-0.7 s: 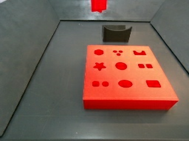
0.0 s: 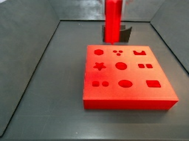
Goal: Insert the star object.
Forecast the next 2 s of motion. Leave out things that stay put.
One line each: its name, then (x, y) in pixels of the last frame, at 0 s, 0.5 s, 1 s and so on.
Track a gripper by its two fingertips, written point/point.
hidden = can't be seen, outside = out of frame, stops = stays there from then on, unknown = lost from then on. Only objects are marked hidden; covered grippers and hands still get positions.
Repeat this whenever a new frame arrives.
red star peg: (113, 21) (106, 41) (99, 53) (95, 55) (95, 58)
red block with shaped holes: (125, 77) (125, 77) (123, 77) (120, 76) (120, 77)
robot gripper: (104, 15)/(123, 16) (97, 35)/(114, 36) (91, 47)/(106, 49) (88, 50)/(102, 53) (88, 53)/(102, 56)

